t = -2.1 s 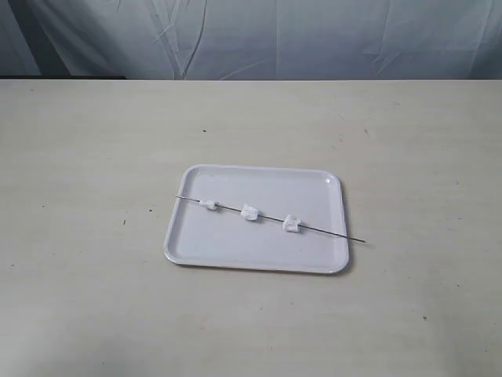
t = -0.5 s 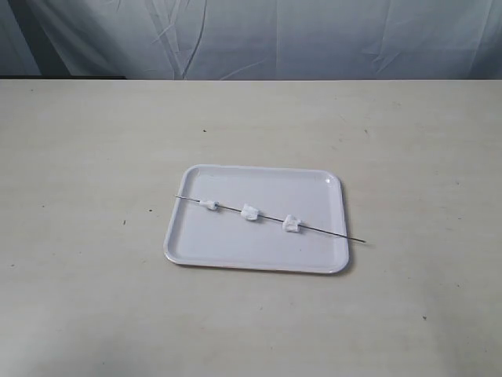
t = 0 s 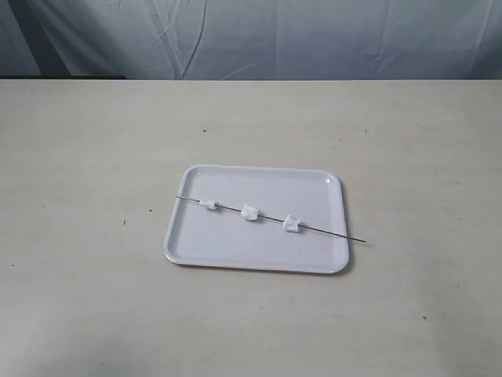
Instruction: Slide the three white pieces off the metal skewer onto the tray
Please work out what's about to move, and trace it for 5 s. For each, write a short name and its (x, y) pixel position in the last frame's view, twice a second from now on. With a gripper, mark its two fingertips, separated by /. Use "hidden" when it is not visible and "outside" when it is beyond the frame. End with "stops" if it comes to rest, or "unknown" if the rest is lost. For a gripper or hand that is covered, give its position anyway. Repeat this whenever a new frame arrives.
metal skewer: (270, 219) (270, 219) (270, 219) (270, 219) (270, 219) (270, 219) (270, 219) (270, 219) (277, 212) (270, 179) (246, 137)
small white piece: (209, 204) (209, 204) (209, 204) (209, 204) (209, 204) (209, 204) (209, 204) (209, 204) (220, 191) (216, 141) (189, 86)
small white piece: (250, 213) (250, 213) (250, 213) (250, 213) (250, 213) (250, 213) (250, 213) (250, 213) (256, 203) (249, 162) (226, 117)
small white piece: (292, 224) (292, 224) (292, 224) (292, 224) (292, 224) (292, 224) (292, 224) (292, 224) (295, 218) (282, 187) (263, 152)
robot's left gripper: outside outside outside outside outside outside outside (41, 196)/(41, 196) (39, 176)/(39, 176) (98, 185)/(98, 185) (134, 169)/(143, 159)
robot's right gripper: outside outside outside (473, 115)/(473, 115) (391, 183)/(401, 175) (349, 214)/(364, 193) (331, 234)/(340, 214) (324, 244)/(331, 224) (322, 238)/(323, 236) (305, 213)/(306, 212) (282, 183)/(283, 182)

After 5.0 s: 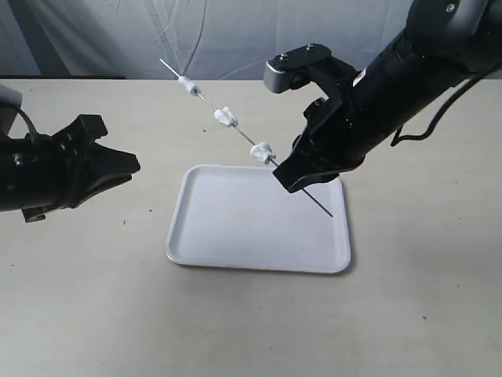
metal skewer: (246, 137) (244, 160) (243, 187) (226, 192) (222, 189) (219, 192) (223, 187) (225, 186) (227, 185) (227, 187) (229, 190)
small white piece: (189, 86) (189, 103) (184, 134) (167, 138) (167, 136) (164, 137) (161, 127) (162, 122) (165, 118) (164, 120) (165, 125)
small white piece: (226, 117) (223, 137) (219, 163) (203, 168) (200, 165) (196, 168) (199, 164) (202, 161) (204, 159) (205, 162) (207, 167)
small white piece: (263, 152) (257, 174) (255, 199) (240, 205) (236, 203) (233, 207) (235, 202) (237, 199) (238, 198) (240, 201) (243, 205)
robot's left gripper: (134, 169)/(143, 159) (162, 178)/(177, 157) (156, 142)/(171, 120) (160, 140)/(174, 118) (162, 143)/(173, 126) (163, 138)/(167, 131) (160, 121)/(164, 116) (149, 101)/(153, 96) (166, 113)/(169, 109) (164, 116)/(172, 105) (164, 128)/(176, 110)
robot's right gripper: (282, 183)/(283, 182) (270, 208)/(271, 207) (277, 237)/(278, 236) (261, 237)/(262, 237) (253, 238)/(254, 238) (248, 242)/(249, 242) (270, 250)/(271, 249) (280, 254)/(281, 253) (289, 272)/(290, 271) (290, 276)/(291, 275) (291, 272)/(292, 271)

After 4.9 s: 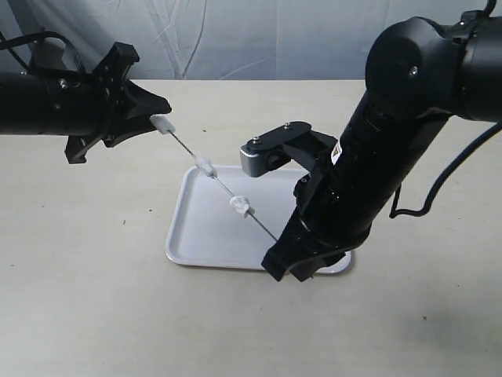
metal skewer: (227, 190) (233, 189) (233, 189) (239, 203) (245, 218) (274, 217) (308, 184) (274, 177) (263, 176) (257, 175) (258, 170)
small white piece: (162, 124) (170, 127) (172, 127) (162, 126) (149, 125) (152, 140) (220, 217) (242, 243) stops
small white piece: (206, 167) (210, 166) (211, 167) (214, 180) (217, 194) (245, 194) (282, 160) (250, 148) (239, 146) (234, 147) (231, 139)
small white piece: (242, 206) (246, 204) (246, 205) (251, 216) (256, 228) (285, 226) (316, 191) (278, 185) (265, 180) (259, 180) (260, 176)
robot's left gripper: (162, 123)/(174, 104) (164, 133)/(175, 118) (165, 130)/(172, 121) (163, 128)/(168, 122) (153, 122)/(154, 120) (146, 126)/(148, 124) (218, 183)/(232, 166) (229, 158)/(243, 142) (226, 149)/(240, 133) (228, 146)/(237, 136) (232, 133)/(233, 131)
robot's right gripper: (291, 275)/(292, 274) (301, 268)/(302, 267) (295, 271)/(296, 270) (290, 277)/(291, 276) (304, 288)/(305, 288) (362, 280)/(363, 279) (368, 251)/(369, 250) (319, 248)/(321, 247) (302, 243)/(303, 242) (298, 242)/(299, 242) (295, 241)/(296, 241)

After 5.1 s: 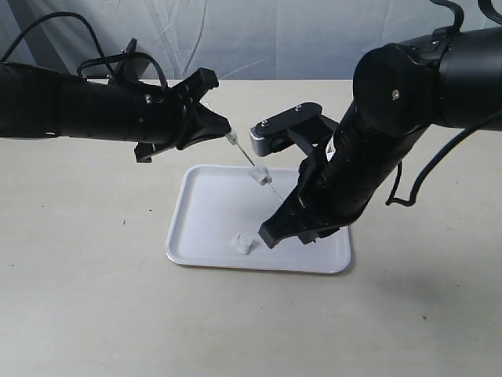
metal skewer: (258, 169) (260, 183) (319, 188) (290, 138) (273, 128) (255, 117) (244, 116) (256, 152) (268, 188) (313, 141) (311, 134)
small white piece: (231, 137) (195, 125) (182, 123) (236, 200) (240, 198) (244, 197) stops
small white piece: (260, 175) (275, 196) (328, 193) (301, 150) (282, 143) (264, 135) (242, 125) (210, 103) (177, 82) (254, 156) (245, 234)
robot's left gripper: (229, 127)/(230, 126) (189, 116)/(190, 115) (180, 114)/(181, 113) (232, 149)/(244, 140) (239, 135)/(259, 114) (240, 137)/(259, 119) (244, 129)/(245, 128) (203, 94)/(205, 93) (173, 78)/(174, 78) (252, 157)/(256, 155) (216, 201)/(220, 200)
robot's right gripper: (297, 242)/(298, 241) (324, 256)/(325, 255) (382, 247)/(383, 246) (338, 211)/(339, 211) (307, 199)/(308, 198) (265, 196)/(266, 196) (264, 198)/(265, 198) (291, 244)/(292, 244) (312, 263)/(313, 263) (361, 212)/(362, 211) (361, 195)/(363, 194)

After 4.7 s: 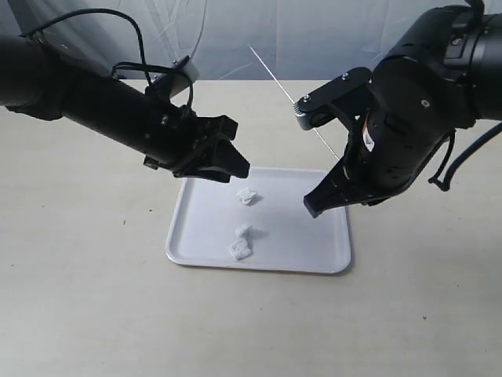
metal skewer: (310, 124) (311, 141) (304, 166) (298, 191) (293, 207) stops
robot's left gripper: (233, 181)/(253, 174) (214, 196)/(214, 196) (204, 123)/(204, 123) (192, 91)/(192, 91) (97, 116)/(98, 116) outside outside outside outside outside outside
robot's right gripper: (358, 199)/(359, 198) (362, 213)/(363, 212) (345, 238)/(346, 238) (343, 264)/(344, 264) (317, 266)/(341, 250) (272, 165)/(298, 151) (344, 78)/(363, 70) outside outside outside outside

